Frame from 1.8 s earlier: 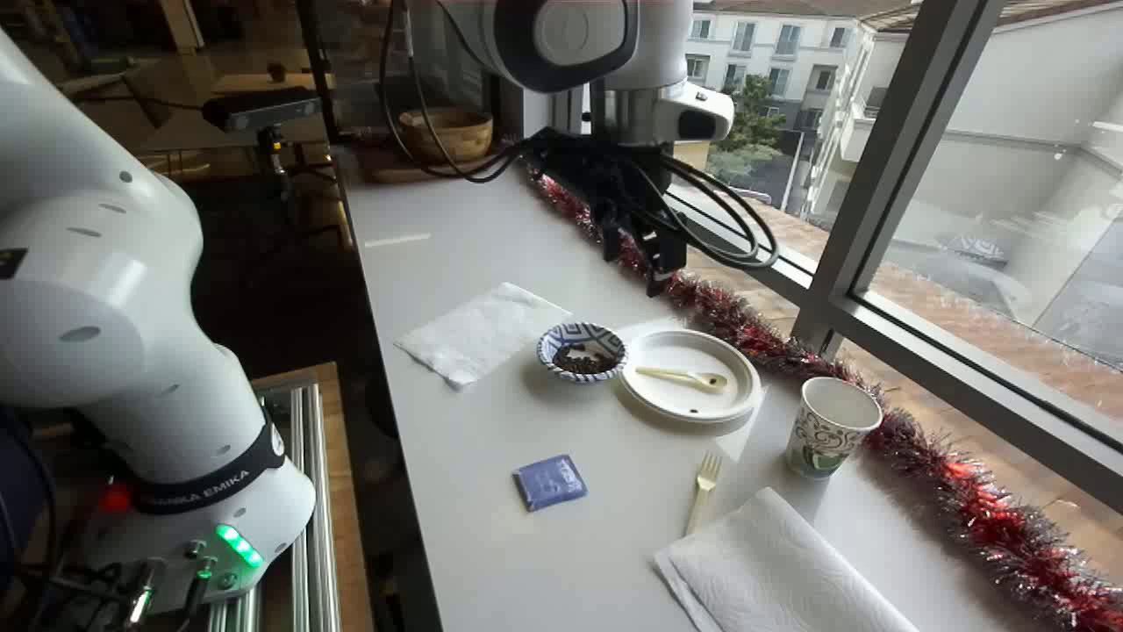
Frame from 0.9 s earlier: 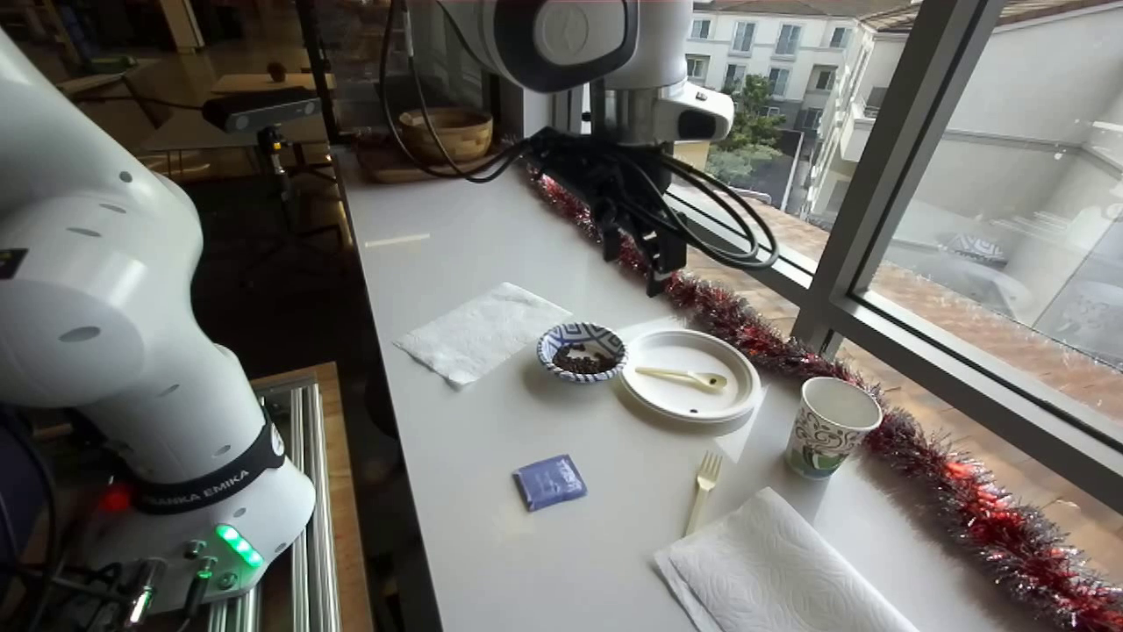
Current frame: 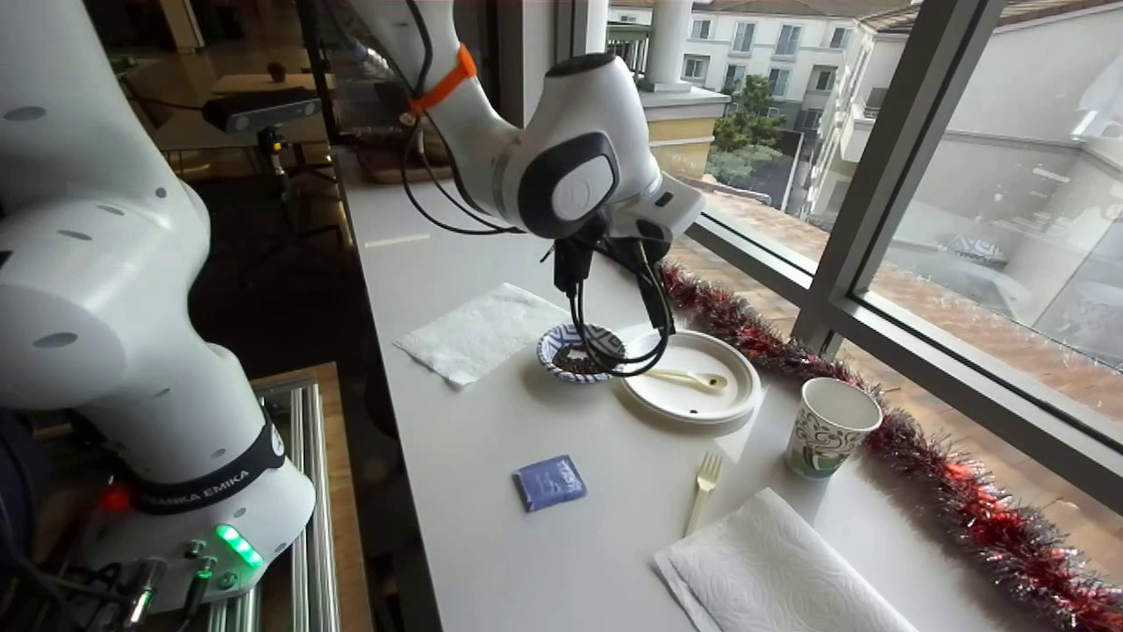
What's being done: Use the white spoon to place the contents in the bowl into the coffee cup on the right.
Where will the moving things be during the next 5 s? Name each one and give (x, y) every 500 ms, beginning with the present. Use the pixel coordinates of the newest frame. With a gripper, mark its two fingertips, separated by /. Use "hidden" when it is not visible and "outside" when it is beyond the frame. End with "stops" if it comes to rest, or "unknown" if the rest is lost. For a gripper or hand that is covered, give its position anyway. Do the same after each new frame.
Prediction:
white plastic spoon: (683, 377) (683, 377) (683, 377) (683, 377) (684, 377) (687, 374) (692, 371) (697, 365) (667, 361) (629, 357) (592, 346)
gripper: (667, 330)/(657, 289) (736, 377)/(726, 331) (687, 371)/(685, 332) (657, 381)/(660, 347) (665, 378)/(666, 353) (672, 376)/(672, 364) (677, 369)/(677, 364) (684, 359)/(684, 354) (661, 358)/(661, 354) (624, 351)/(623, 348) (584, 343)/(583, 341)

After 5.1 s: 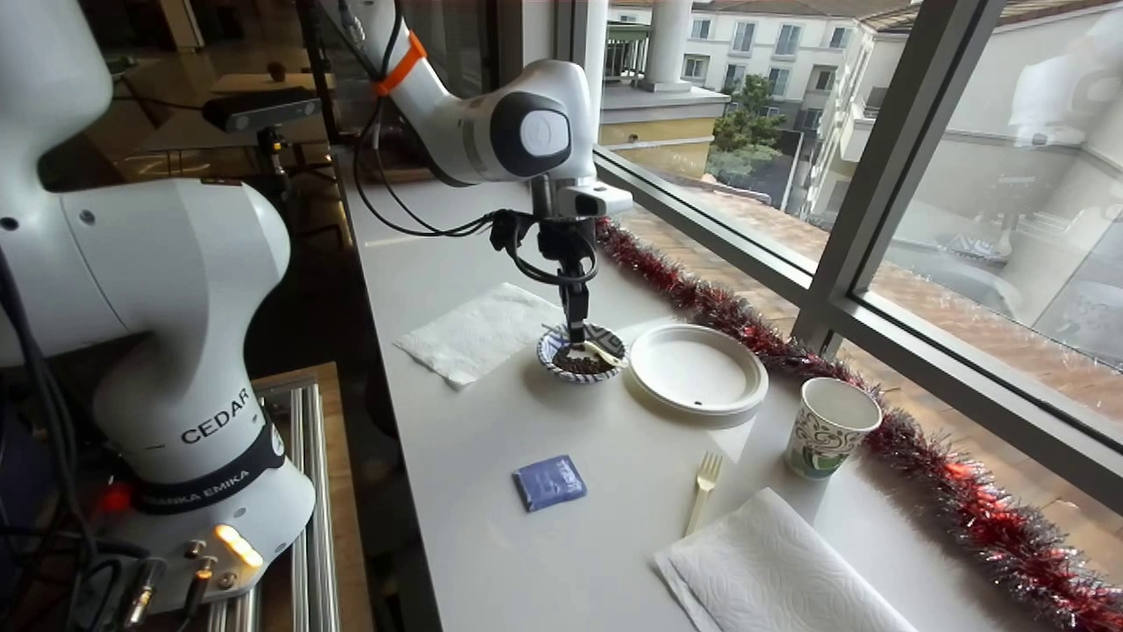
white plastic spoon: (583, 342) (573, 337) (562, 340) (550, 343) (539, 345) (529, 343) (530, 344) (532, 346) (534, 347) stops
gripper: (579, 339)/(578, 336) (568, 331)/(566, 329) (566, 334)/(565, 331) (553, 342)/(552, 339) (533, 339)/(532, 336) (522, 338)/(520, 335) (524, 342)/(523, 338) (526, 343)/(525, 340) (528, 344)/(526, 341) (531, 345)/(529, 341) (536, 348)/(534, 344)

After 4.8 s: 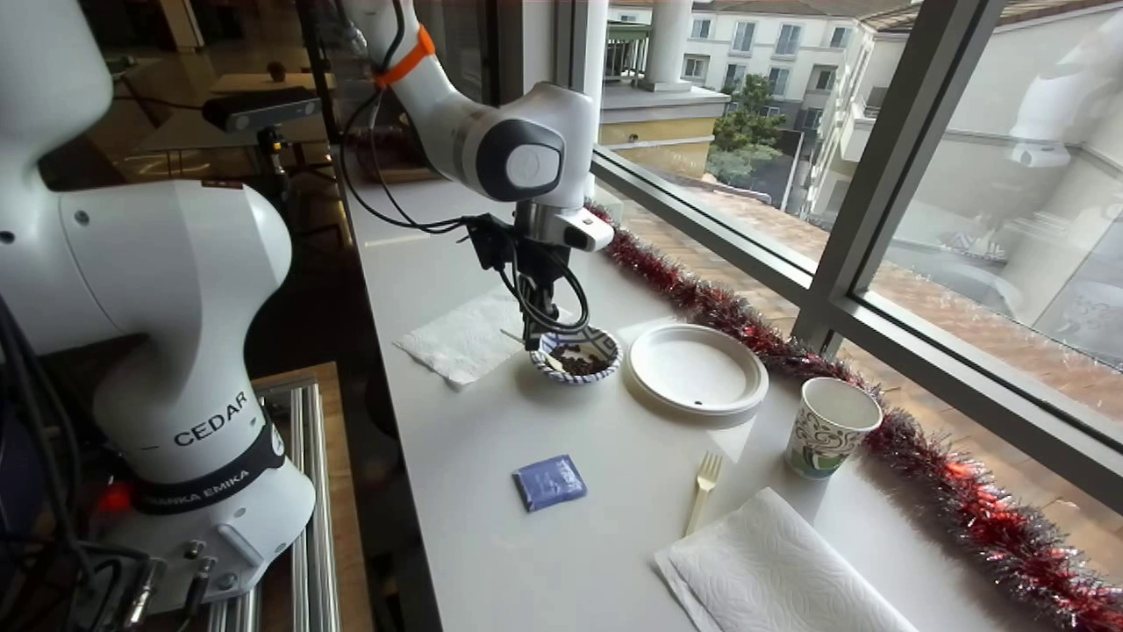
white plastic spoon: (539, 351) (545, 351) (554, 353) (563, 354) (566, 354) (570, 353) (574, 352) (580, 347) (587, 342) stops
blue patterned bowl: (576, 353) (577, 353) (577, 353) (577, 353) (579, 353) (580, 353) (583, 352) (590, 347) (596, 342) stops
gripper: (533, 348)/(531, 344) (541, 348)/(539, 344) (549, 350)/(547, 346) (557, 351)/(555, 347) (560, 354)/(557, 349) (558, 356)/(556, 351) (565, 356)/(563, 352) (573, 351)/(570, 347) (580, 346)/(577, 342) stops

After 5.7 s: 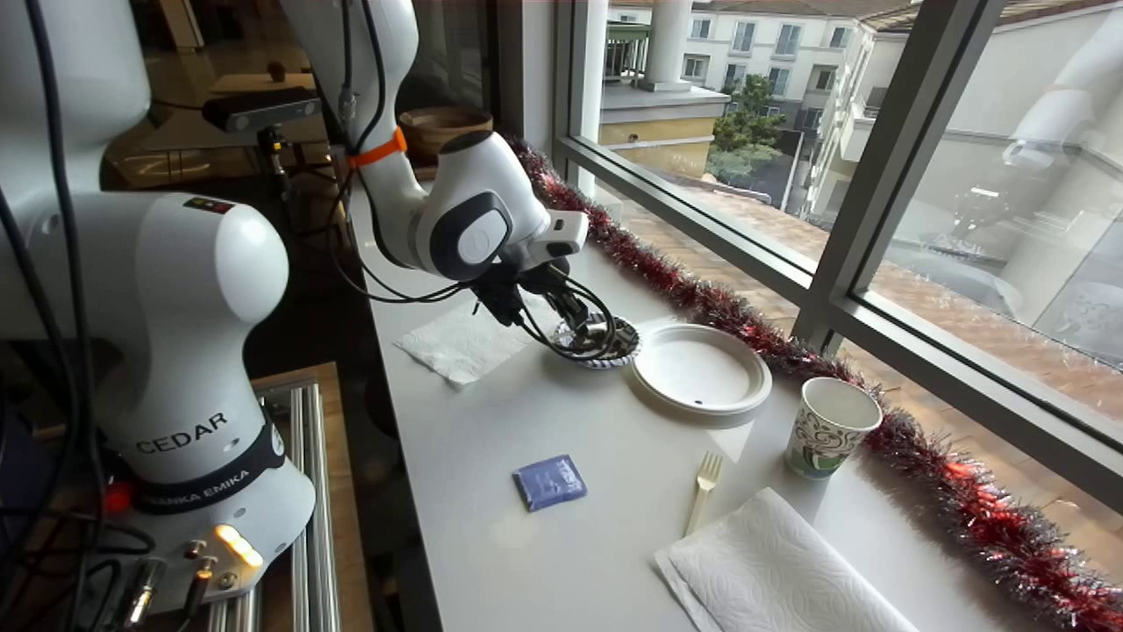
white plastic spoon: (591, 332) (598, 320) (611, 309) (622, 302) (634, 296) (645, 290) (690, 295) (753, 309) (800, 329) (808, 356) (810, 377)
gripper: (581, 330)/(577, 327) (589, 323)/(585, 320) (603, 309)/(599, 306) (622, 294)/(617, 291) (638, 291)/(634, 288) (637, 291)/(633, 287) (678, 296)/(674, 292) (738, 307)/(733, 302) (786, 328)/(781, 322) (788, 355)/(784, 349) (795, 388)/(791, 383)

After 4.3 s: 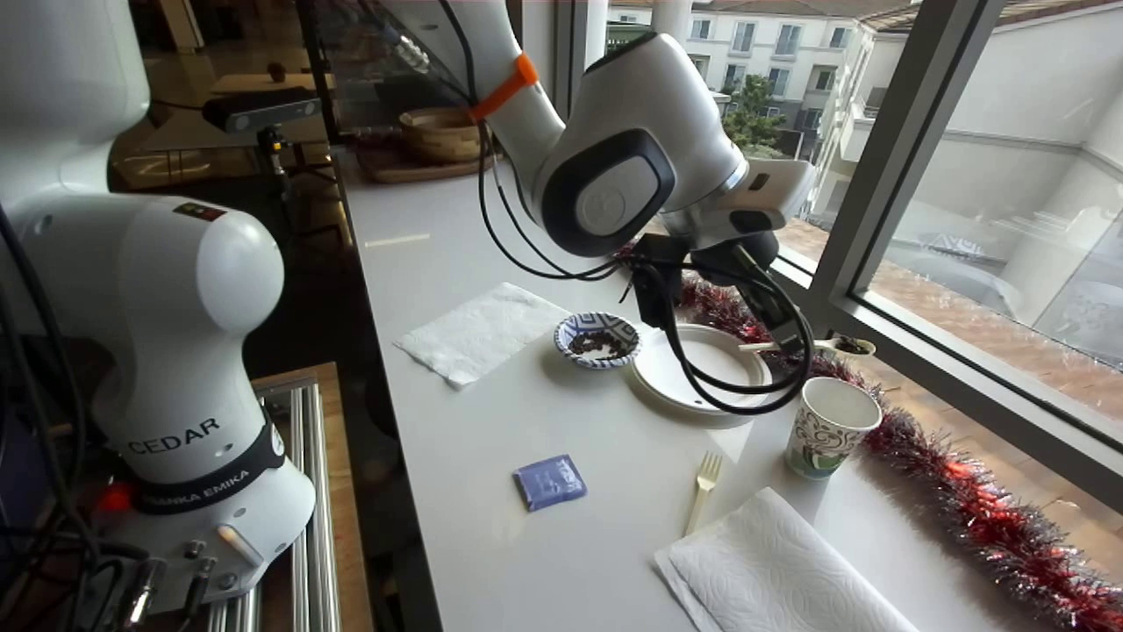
white plastic spoon: (809, 348) (806, 373) (818, 384) (822, 388) (826, 391) (827, 389) (828, 386) (831, 382) (835, 379) (827, 366) (780, 338)
gripper: (794, 346)/(789, 340) (789, 379)/(785, 373) (811, 394)/(806, 389) (813, 393)/(808, 390) (806, 389)/(800, 387) (812, 388)/(806, 387) (818, 389)/(811, 391) (822, 375)/(816, 379) (827, 374)/(821, 379) (828, 368)/(822, 373) (775, 335)/(768, 339)

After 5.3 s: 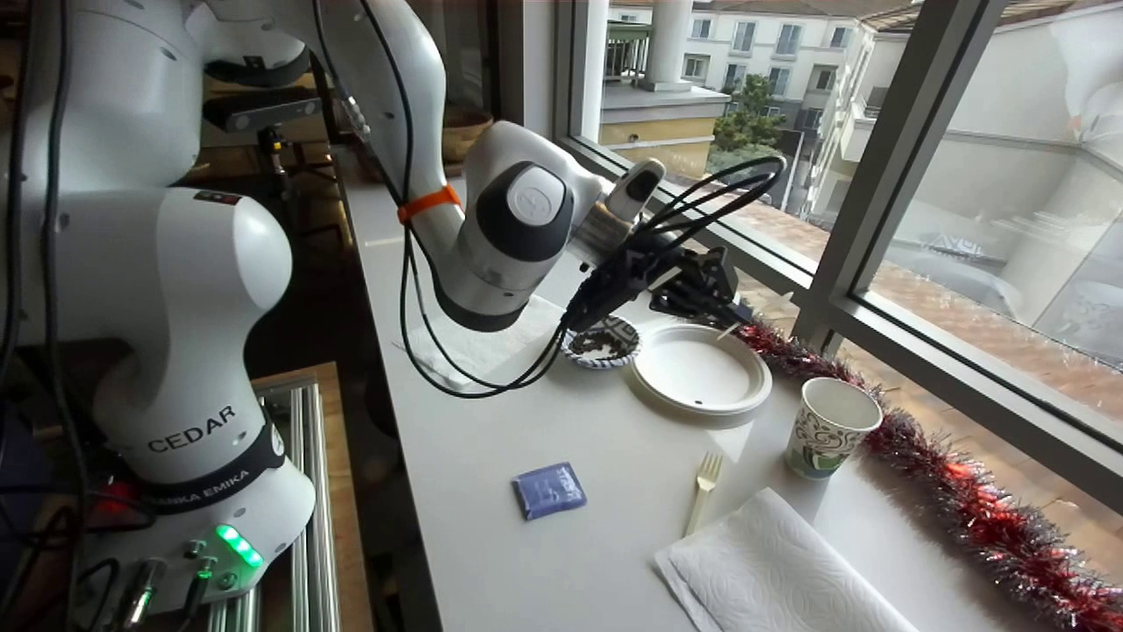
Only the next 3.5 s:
white plastic spoon: (742, 321) (713, 311) (703, 311) (699, 326) (696, 344) (693, 362) (708, 369) (707, 368)
gripper: (745, 318)/(738, 321) (710, 311)/(702, 313) (701, 311)/(694, 312) (662, 326)/(656, 325) (651, 331)/(644, 329) (677, 364)/(671, 361) (700, 369)/(694, 365) (688, 372)/(661, 354)

